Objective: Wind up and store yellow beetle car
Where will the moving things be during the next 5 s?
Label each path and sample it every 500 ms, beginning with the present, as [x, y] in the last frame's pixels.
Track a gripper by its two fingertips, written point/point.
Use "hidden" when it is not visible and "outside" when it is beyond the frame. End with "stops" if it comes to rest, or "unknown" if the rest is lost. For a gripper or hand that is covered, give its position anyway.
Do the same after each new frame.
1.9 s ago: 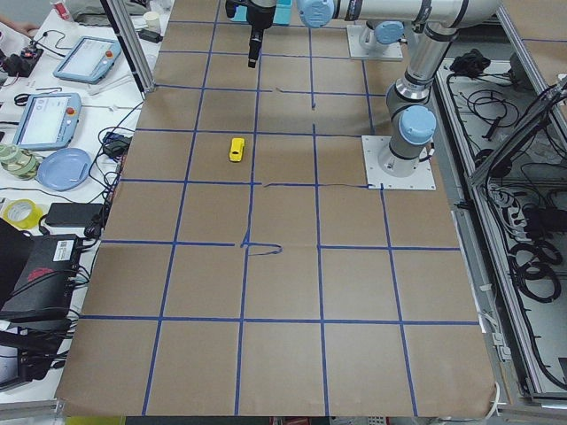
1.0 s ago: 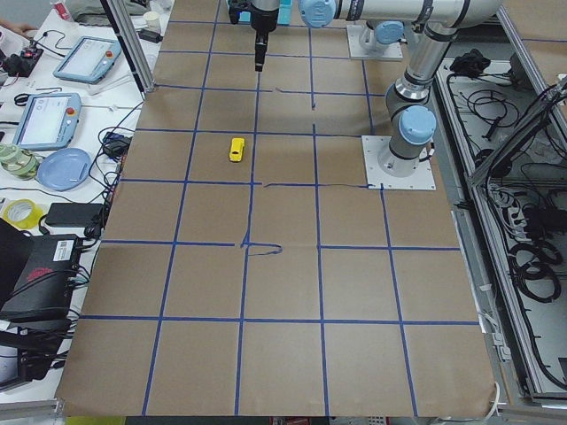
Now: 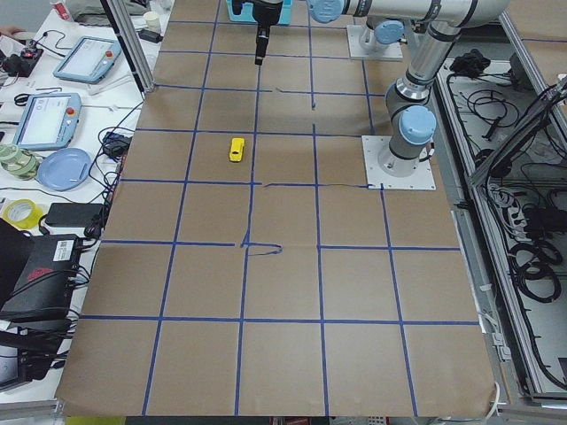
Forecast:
robot's left gripper: [258, 65]/[260, 47] [259, 67]/[261, 49] [261, 72]/[263, 54] [244, 92]/[256, 76] [230, 112]/[249, 102] [227, 129]/[250, 126] [224, 138]/[246, 139] [224, 145]/[245, 146] [229, 148]/[250, 147] [232, 149]/[245, 149] [232, 153]/[243, 153]

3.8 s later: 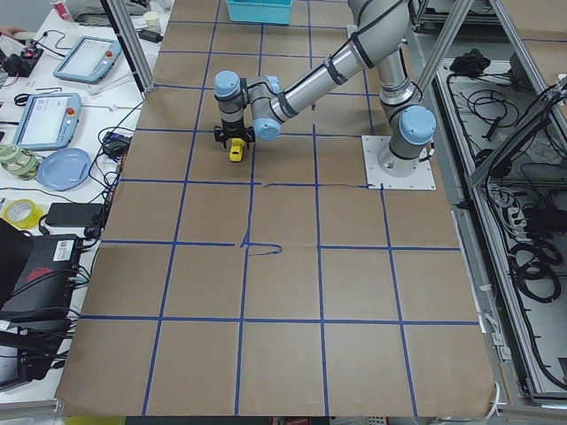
yellow toy beetle car: [237, 150] [236, 153] [236, 157] [236, 160] [236, 167] [236, 173] [237, 170] [239, 160] [243, 143] hidden hidden
robot's left gripper: [227, 147]/[248, 147] [232, 148]/[247, 148] [233, 150]/[243, 150] [232, 161]/[243, 161] [232, 170]/[243, 170] [232, 174]/[243, 175] [228, 173]/[245, 175] [228, 172]/[244, 174] [228, 172]/[245, 173] [229, 167]/[245, 167] [232, 140]/[248, 139]

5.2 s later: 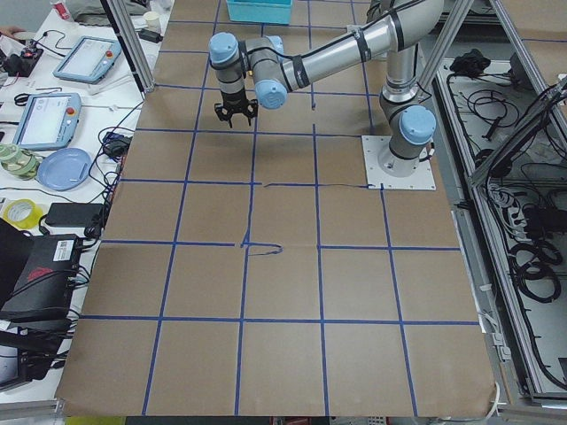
robot's left gripper: [233, 126]/[250, 124] [239, 94]/[256, 88] [247, 79]/[263, 71] [253, 72]/[266, 60] [258, 66]/[265, 52] [261, 66]/[265, 51] [260, 66]/[265, 50] [259, 63]/[264, 46] stops
robot's right gripper: outside outside outside outside [258, 15]/[258, 3] [259, 36]/[247, 27] [269, 47]/[251, 44] [268, 50]/[250, 51] [266, 51]/[254, 53] [260, 47]/[251, 48] [253, 10]/[244, 9]

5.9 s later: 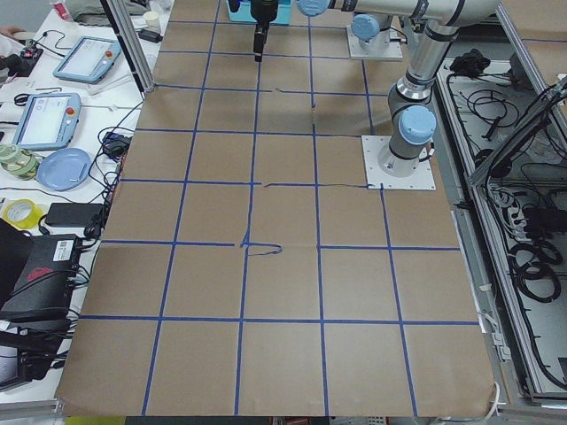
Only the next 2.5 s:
robot's right gripper: outside [269, 2]/[261, 3] outside outside outside outside

